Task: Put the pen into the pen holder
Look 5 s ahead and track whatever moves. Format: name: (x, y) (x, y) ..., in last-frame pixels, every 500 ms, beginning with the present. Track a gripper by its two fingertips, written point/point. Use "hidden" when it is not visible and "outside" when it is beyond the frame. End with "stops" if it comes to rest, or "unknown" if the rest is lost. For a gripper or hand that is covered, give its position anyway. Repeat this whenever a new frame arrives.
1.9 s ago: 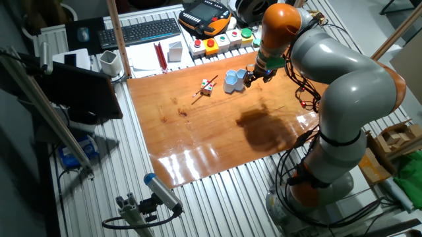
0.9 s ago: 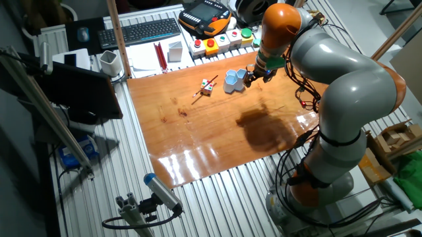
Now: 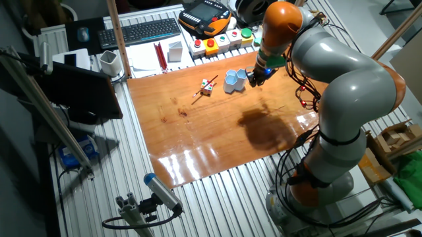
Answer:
gripper: (251, 85)/(256, 84) (250, 86)/(250, 86) (243, 88)/(243, 88) (238, 91)/(238, 91) (235, 92)/(235, 92) (234, 92)/(234, 92) (234, 92)/(234, 92) (234, 92)/(234, 92) (234, 92)/(234, 92) (227, 90)/(227, 90) (218, 91)/(218, 91)

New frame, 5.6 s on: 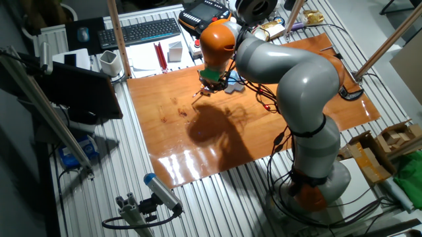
gripper: (212, 90)/(212, 90) (209, 90)/(209, 90) (210, 90)/(210, 90) (210, 90)/(210, 90) (207, 89)/(208, 89) (199, 87)/(204, 91) (197, 87)/(203, 91) stops

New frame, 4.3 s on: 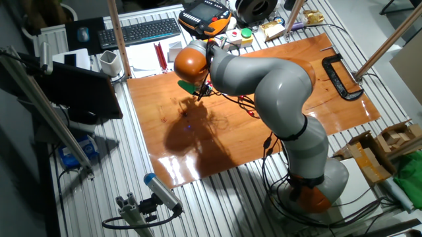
red pen: (205, 86) (205, 86) (205, 86) (205, 86) (205, 86) (205, 86) (208, 82) (213, 77) (215, 75) stops
gripper: (196, 88)/(201, 92) (196, 89)/(201, 92) (196, 89)/(201, 93) (196, 89)/(201, 93) (197, 90)/(201, 93) (199, 91)/(200, 91) (202, 86)/(203, 87) (206, 83)/(207, 84) (207, 82)/(208, 83) (208, 83)/(209, 83) (211, 83)/(212, 84)

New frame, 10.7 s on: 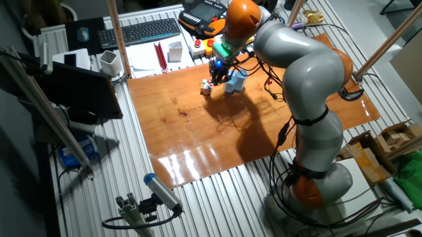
gripper: (213, 83)/(214, 84) (213, 83)/(214, 83) (214, 82)/(214, 83) (216, 81)/(217, 81) (216, 80)/(217, 81) (216, 80)/(217, 81) (216, 80)/(217, 81) (216, 80)/(217, 81) (217, 77)/(218, 77) (217, 75)/(218, 76) (219, 73)/(219, 74)

